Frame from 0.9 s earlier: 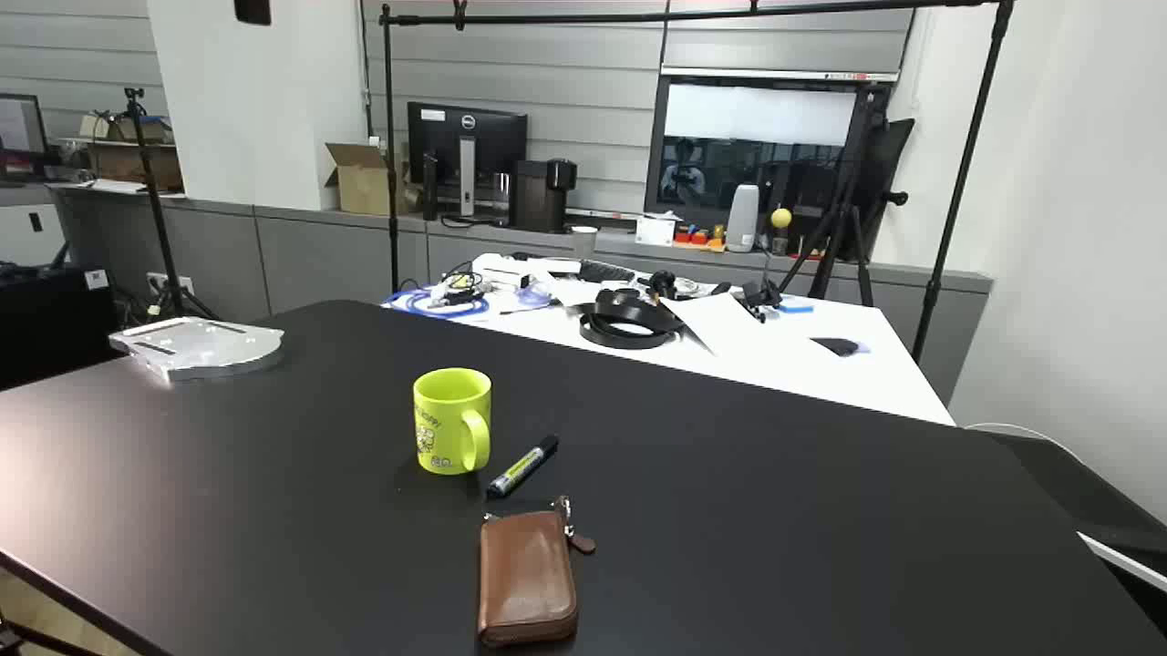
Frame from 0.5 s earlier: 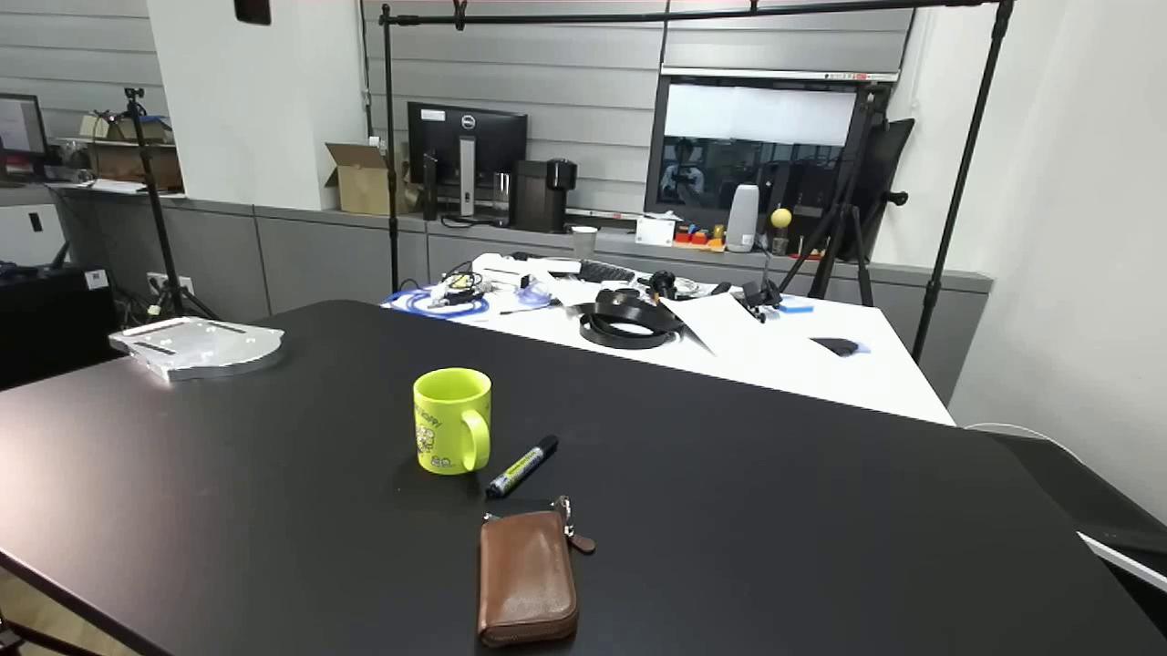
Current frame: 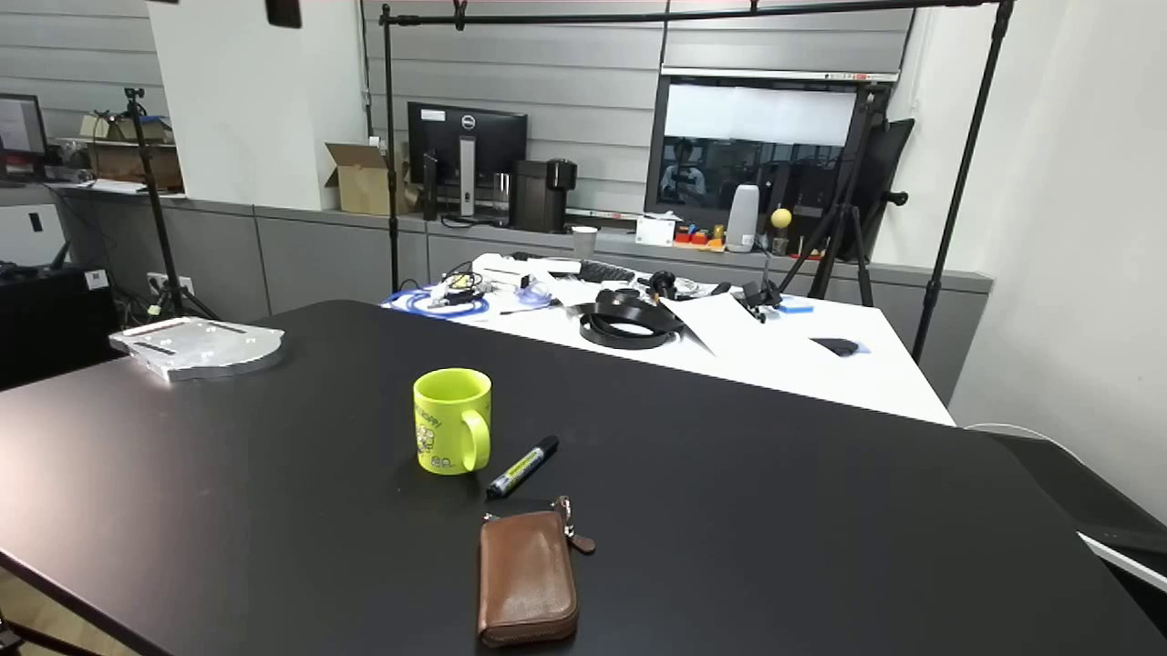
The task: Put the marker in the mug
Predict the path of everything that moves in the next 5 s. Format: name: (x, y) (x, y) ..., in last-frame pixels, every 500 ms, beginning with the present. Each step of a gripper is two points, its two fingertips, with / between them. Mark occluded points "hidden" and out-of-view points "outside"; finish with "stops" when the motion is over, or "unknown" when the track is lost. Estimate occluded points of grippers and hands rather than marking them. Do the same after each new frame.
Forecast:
gripper: (289, 22)/outside (493, 63)/(375, 77) (499, 53)/(380, 75) (659, 138)/(536, 147) (684, 286)/(586, 260) (662, 319)/(571, 292) (646, 391)/(562, 372) (614, 422)/(544, 407) (601, 426)/(533, 411) (585, 450)/(518, 432) (579, 470)/(511, 450)

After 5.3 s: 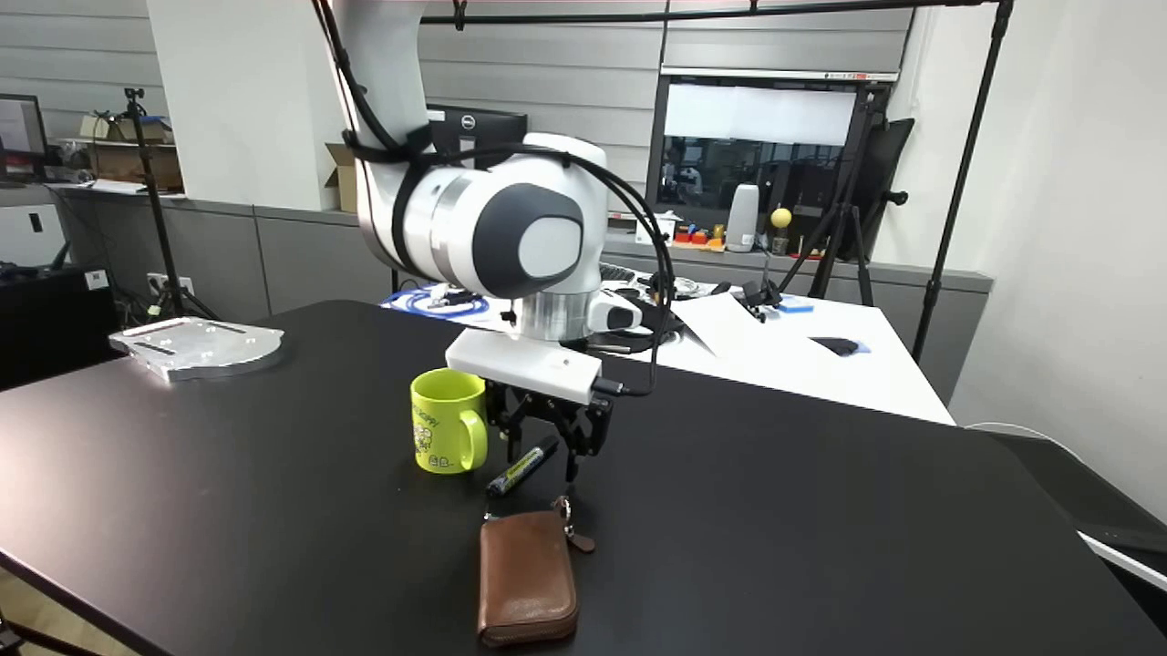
black marker with yellow label: (522, 466) (535, 472) (525, 452) (497, 393) (469, 344) (452, 348) (434, 351) (428, 356) (435, 363) (442, 369) (446, 382)
gripper: (571, 477)/(517, 460) (552, 481)/(532, 474) (539, 466)/(523, 462) (511, 394)/(494, 392) (477, 347)/(459, 345) (473, 345)/(456, 342) (444, 363)/(426, 358) (434, 358)/(417, 351) (453, 363)/(436, 355) (451, 377)/(435, 369) (454, 386)/(435, 375)

